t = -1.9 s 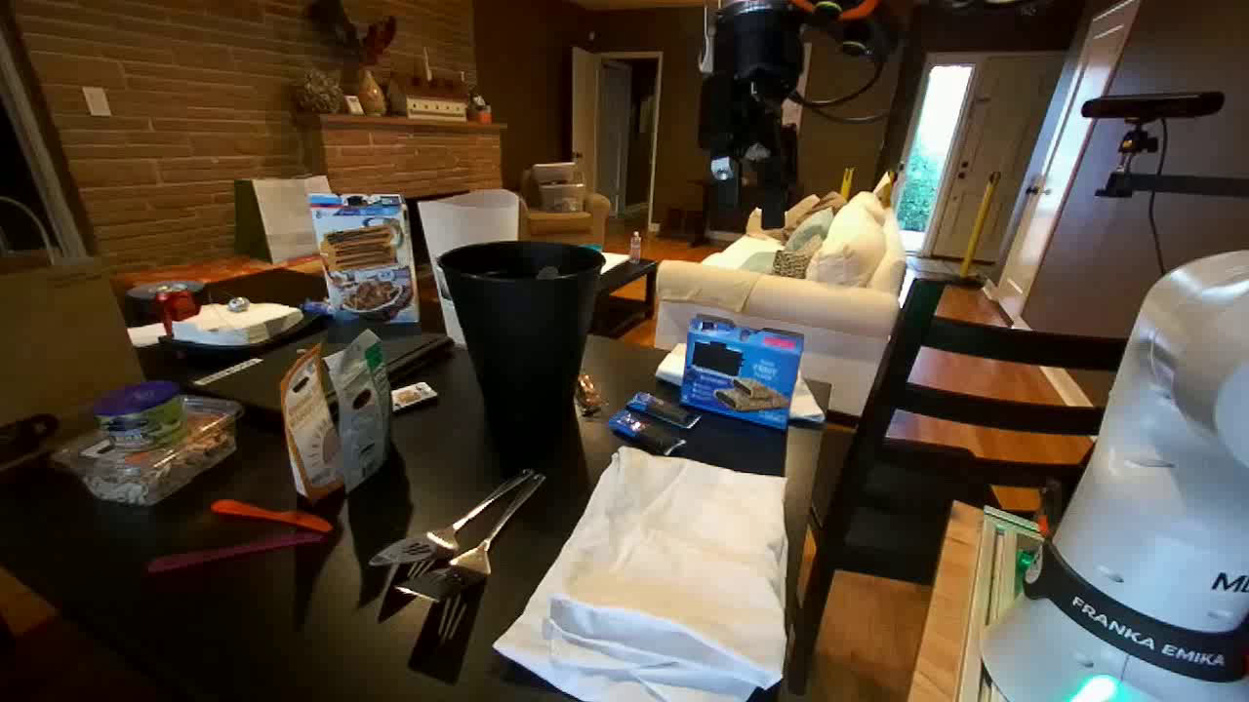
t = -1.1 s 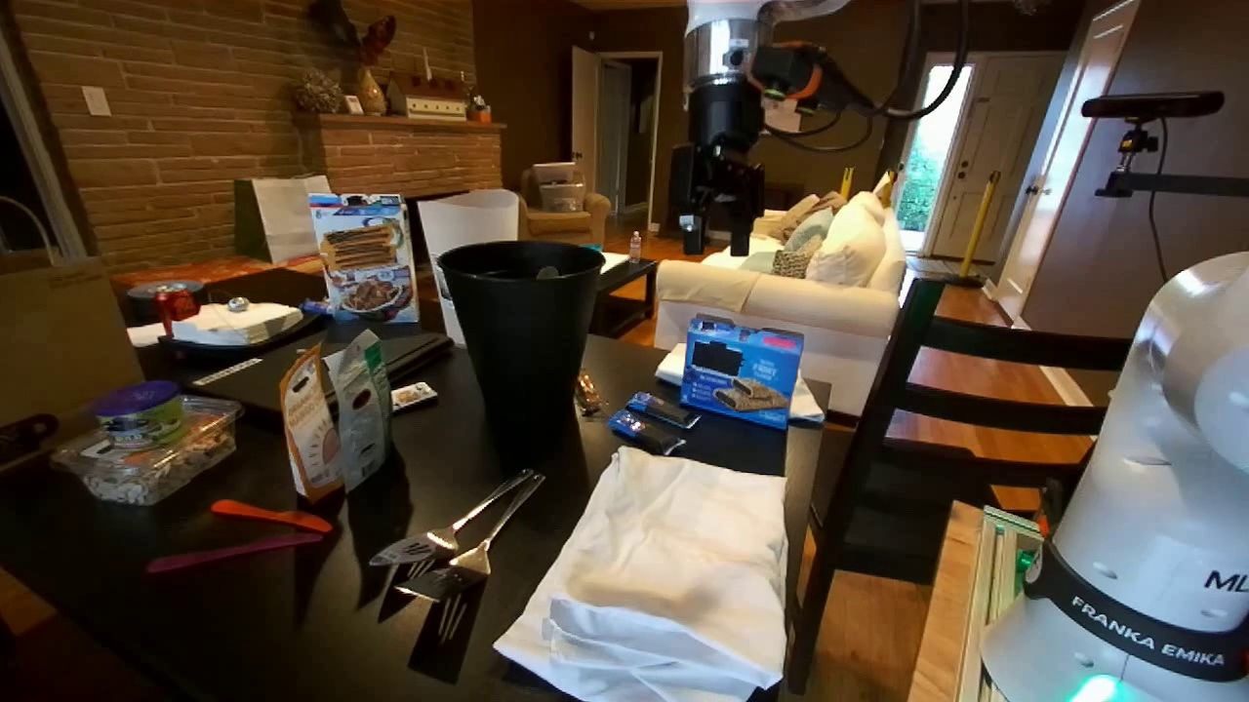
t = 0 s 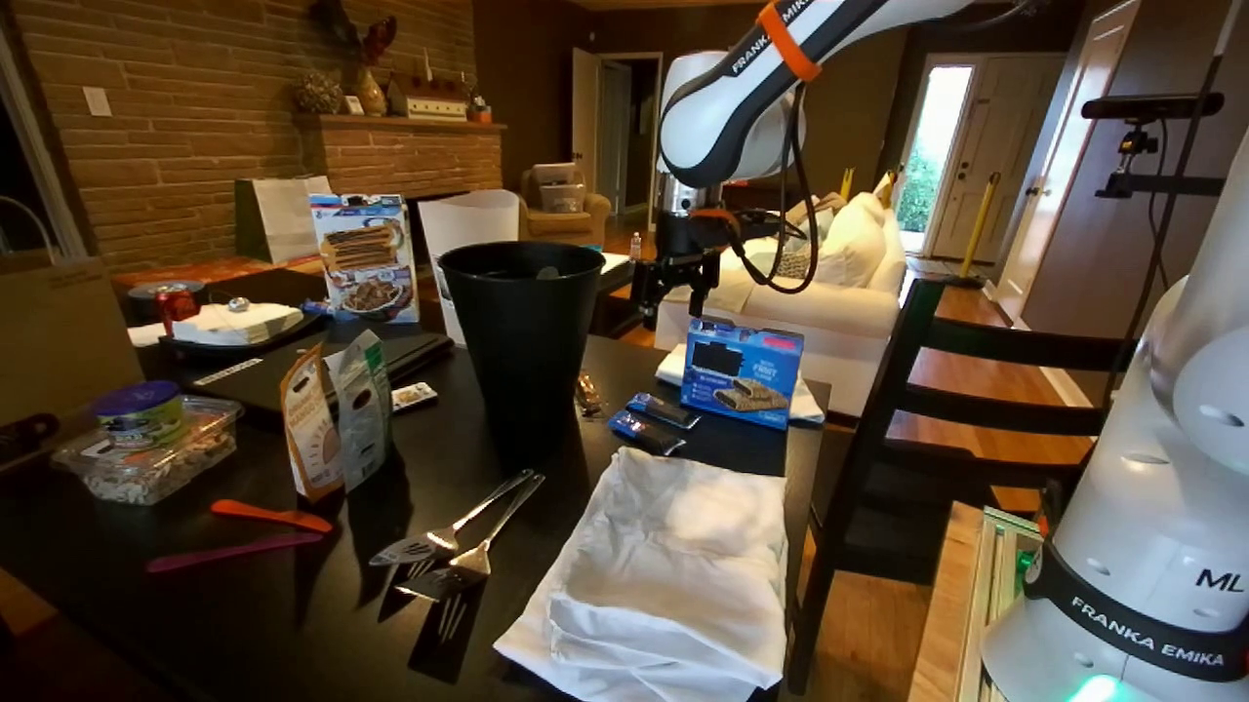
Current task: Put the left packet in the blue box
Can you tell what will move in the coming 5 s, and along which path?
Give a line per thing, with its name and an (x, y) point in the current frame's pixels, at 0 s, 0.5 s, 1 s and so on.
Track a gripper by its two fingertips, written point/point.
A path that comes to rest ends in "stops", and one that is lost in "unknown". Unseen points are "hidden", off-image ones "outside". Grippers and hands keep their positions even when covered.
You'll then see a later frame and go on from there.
gripper: (694, 315)/(652, 328) (683, 333)/(640, 345) (676, 376)/(632, 387) (665, 395)/(621, 403) (648, 400)/(605, 408) (637, 411)/(599, 419) (622, 415)/(606, 418) (612, 418)/(612, 418) (600, 393)/(600, 393) (609, 380)/(593, 384) (615, 400)/(589, 417)

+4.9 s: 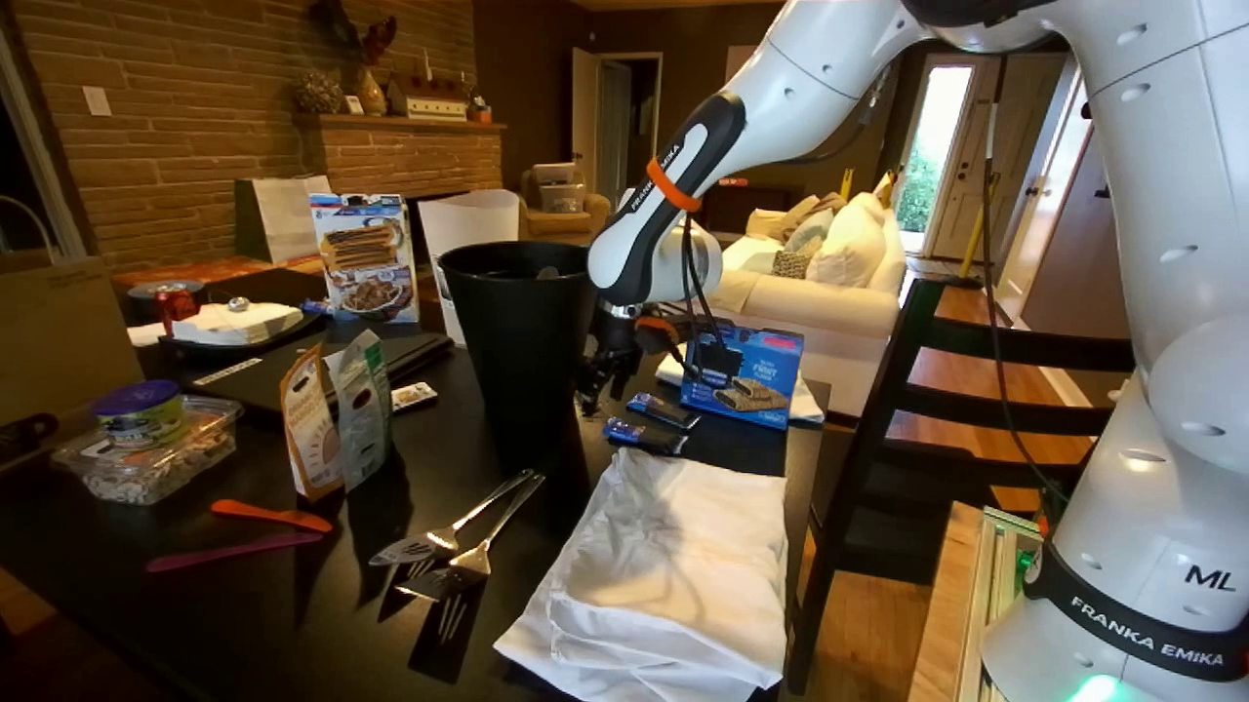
blue snack bar packet: (644, 437) (644, 437) (644, 437) (650, 433) (651, 430) (641, 419) (637, 392) (659, 357) (664, 342) (667, 328) (684, 300)
gripper: (615, 398)/(591, 411) (620, 411)/(595, 432) (619, 416)/(603, 431) (614, 423)/(609, 428) (609, 425)/(609, 425) (599, 402)/(598, 402) (614, 360)/(613, 361) (647, 323)/(646, 323) (654, 296)/(654, 296) (654, 293)/(653, 293) (668, 266)/(668, 266)

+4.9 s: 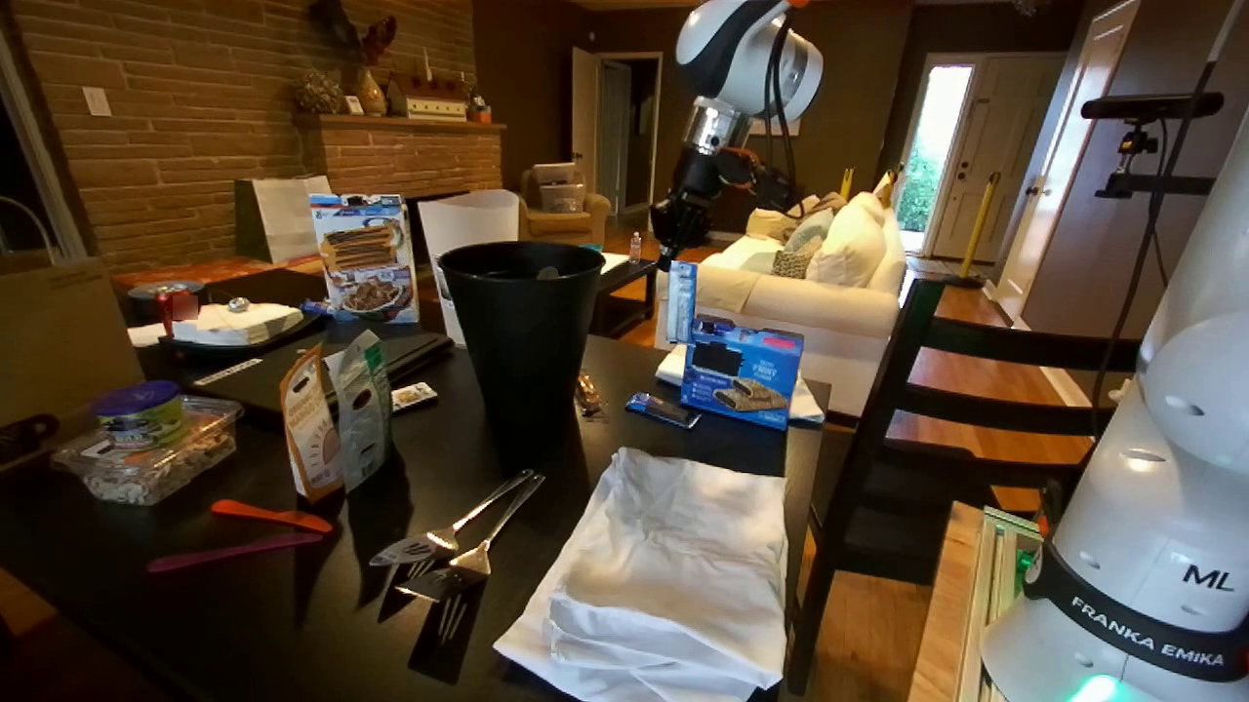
blue snack bar packet: (681, 302) (701, 287) (720, 273) (731, 271) (735, 283) (738, 289) (740, 297) (742, 306) (746, 313) (751, 320) (754, 329)
gripper: (665, 270)/(665, 270) (690, 248)/(690, 248) (707, 242)/(707, 242) (718, 239)/(718, 239) (721, 253)/(721, 253) (725, 259)/(725, 259) (726, 266)/(726, 266) (728, 274)/(727, 274) (731, 283)/(731, 283) (738, 290)/(737, 290) (742, 301)/(742, 301)

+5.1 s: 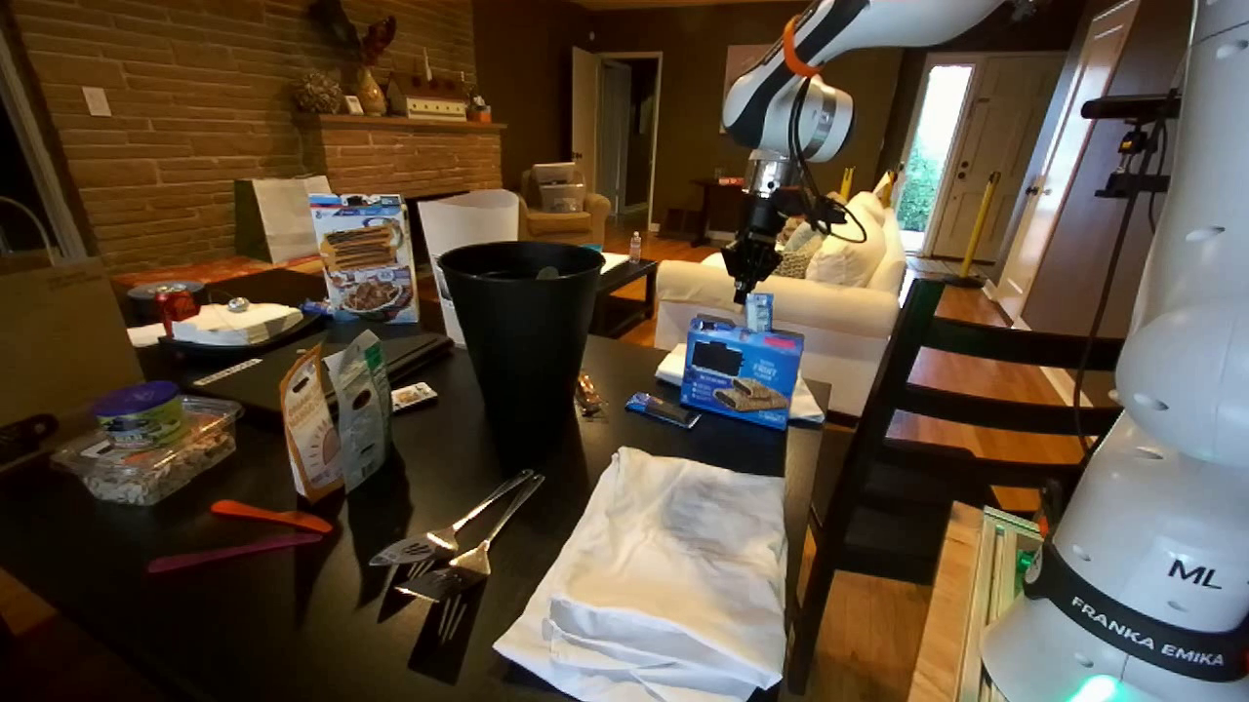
blue snack bar packet: (755, 331) (760, 341) (763, 348) (765, 351) (765, 354) (767, 357) hidden hidden hidden hidden hidden
gripper: (743, 303)/(743, 303) (746, 312)/(746, 312) (750, 320)/(750, 320) (753, 324)/(753, 324) stops

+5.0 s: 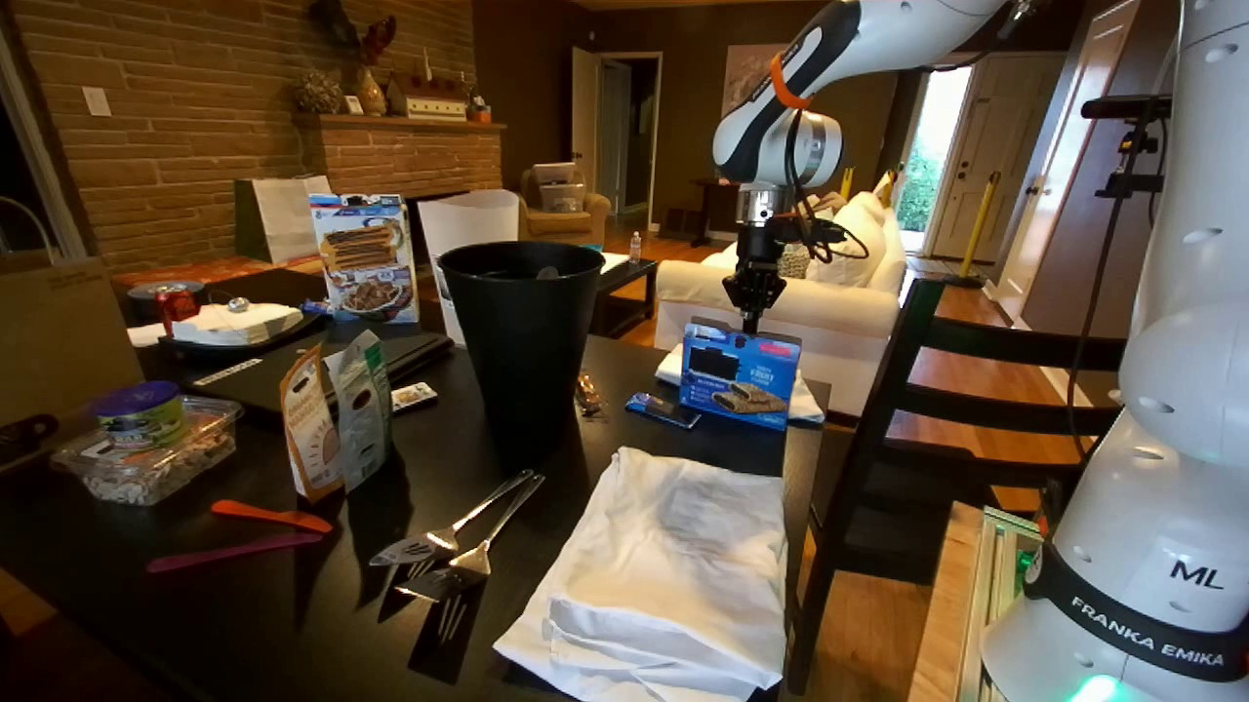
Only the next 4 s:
gripper: (752, 332)/(752, 332) (752, 332)/(751, 332) (752, 335)/(752, 335) (751, 334)/(750, 335) (749, 331)/(748, 331) (739, 316)/(739, 316) (742, 285)/(723, 287) (757, 252)/(723, 257) (759, 243)/(723, 247)

